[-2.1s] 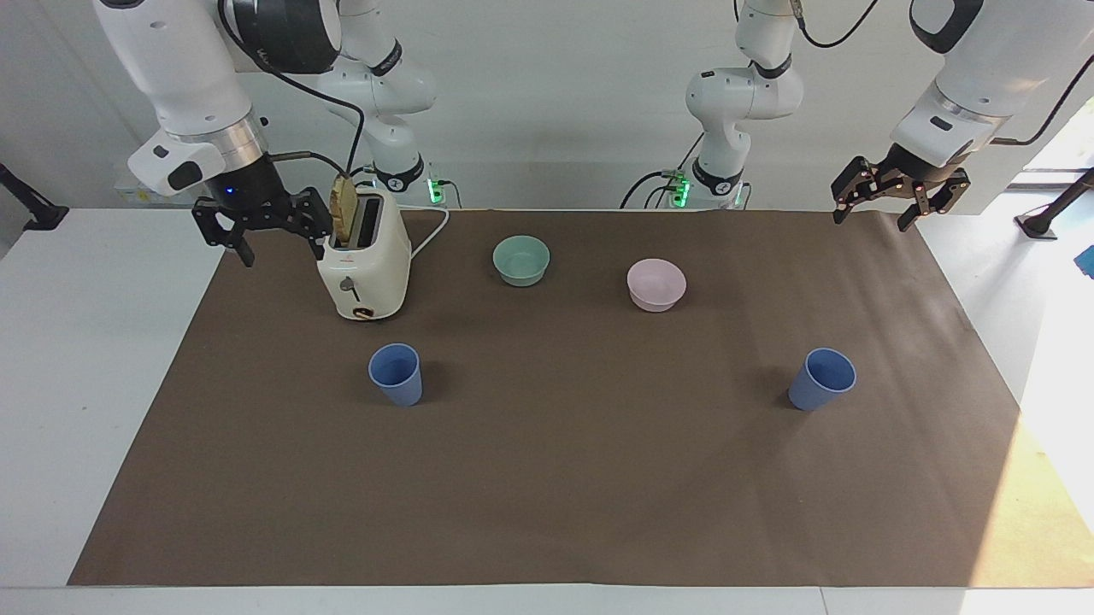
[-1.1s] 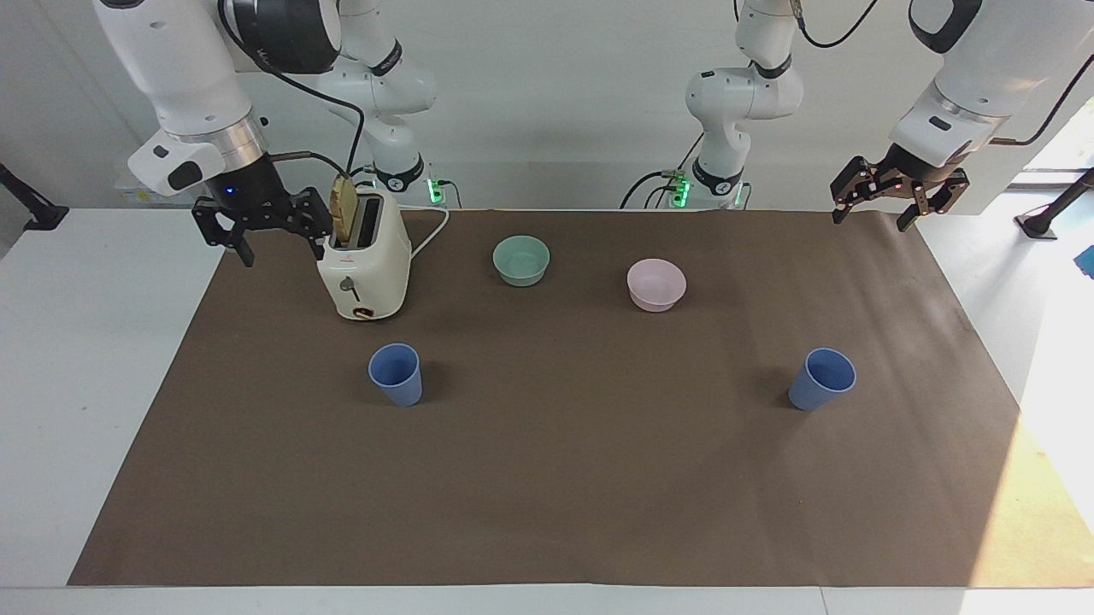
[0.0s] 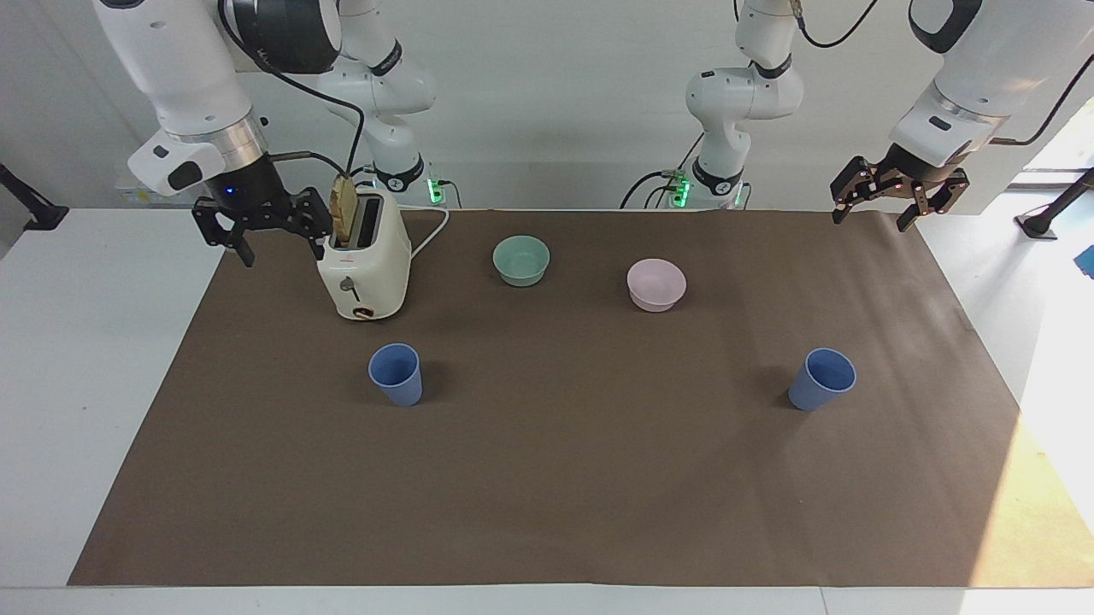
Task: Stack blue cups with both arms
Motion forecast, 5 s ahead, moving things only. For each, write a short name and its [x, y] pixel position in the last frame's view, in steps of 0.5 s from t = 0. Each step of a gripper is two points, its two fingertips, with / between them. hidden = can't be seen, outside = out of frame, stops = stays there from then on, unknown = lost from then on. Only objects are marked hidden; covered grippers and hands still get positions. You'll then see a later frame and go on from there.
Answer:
blue cup: [822, 379] [822, 379] [822, 379] [822, 379] [822, 379] [822, 379] [822, 379] [823, 379] [807, 377] [714, 370] [614, 346]
robot's left gripper: [840, 219]/[900, 225] [840, 219]/[900, 225] [840, 219]/[901, 225] [841, 219]/[901, 226] [845, 250]/[905, 255] [854, 314]/[910, 316] [841, 372]/[893, 374] [840, 377]/[859, 378] [841, 375]/[844, 375] [728, 368]/[731, 368] [628, 339]/[630, 339]

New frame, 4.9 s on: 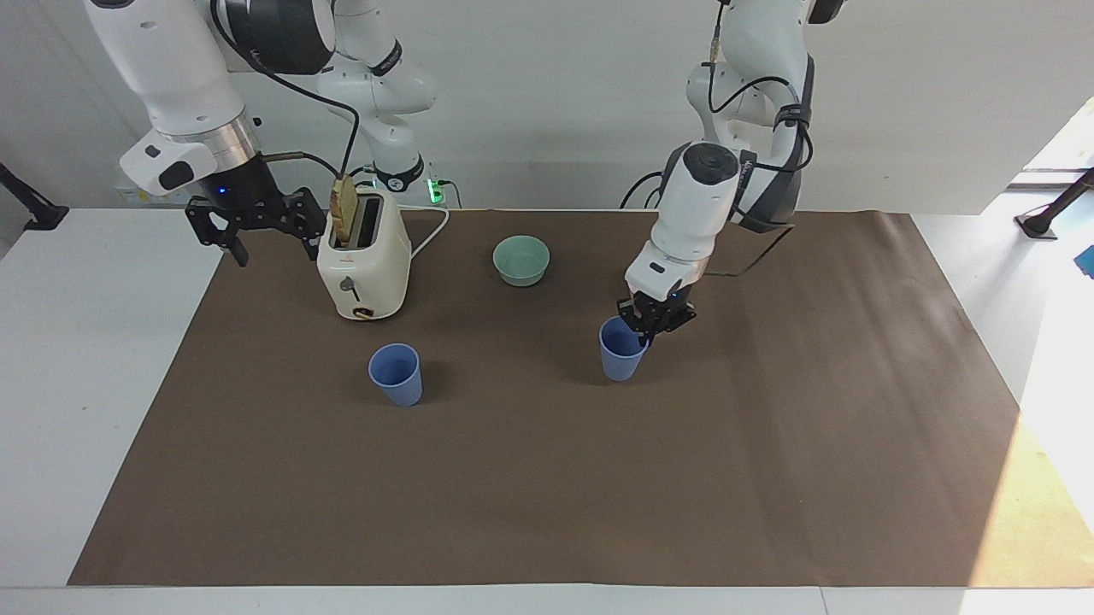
blue cup: [622, 349] [588, 337] stops
blue cup: [395, 374] [395, 374] [395, 374] [395, 374] [395, 374] [395, 374] [395, 376] [405, 378] [459, 344] [538, 318] [584, 309]
robot's left gripper: [644, 344]/[646, 344] [597, 332]/[611, 331] [627, 328]/[675, 328] [759, 271]/[816, 275] [844, 235]/[905, 238] [843, 245]/[902, 247] stops
robot's right gripper: [247, 261]/[312, 257] [246, 261]/[312, 257] [263, 286]/[324, 281] [299, 342]/[355, 337] [320, 357]/[372, 354] [331, 371]/[382, 368] [351, 390]/[379, 388] [381, 384]/[384, 384] [439, 347]/[443, 347] [514, 320]/[518, 320] [559, 309]/[563, 309]

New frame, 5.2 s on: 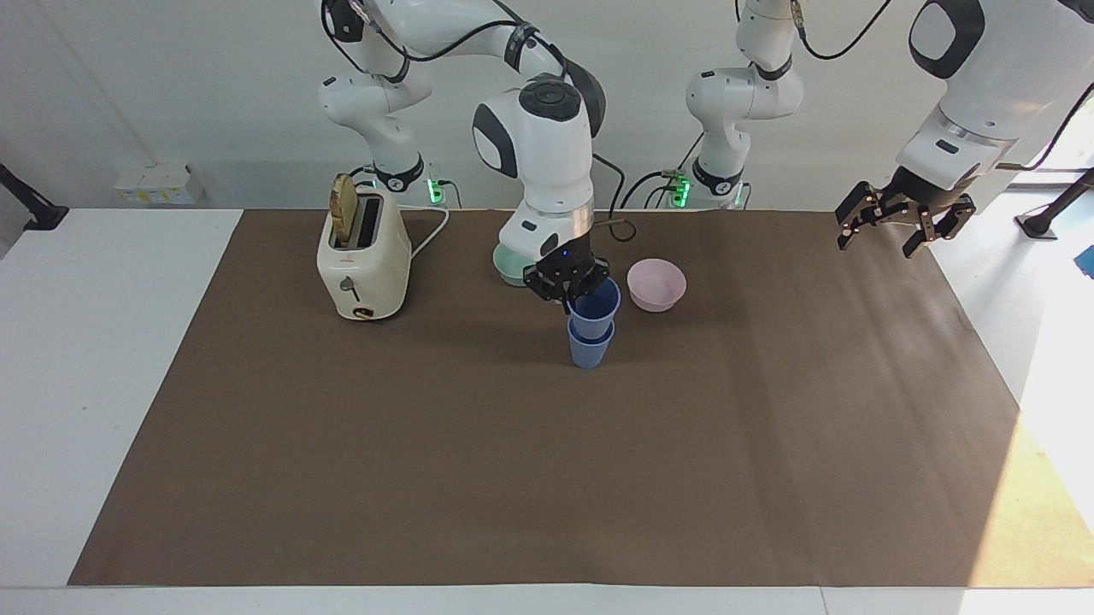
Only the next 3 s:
robot's right gripper: [566, 312]/[570, 312] [574, 319]/[577, 318] [572, 319]/[575, 319] [556, 322]/[580, 320] [513, 308]/[567, 306] [363, 254]/[425, 257] [290, 222]/[354, 228]

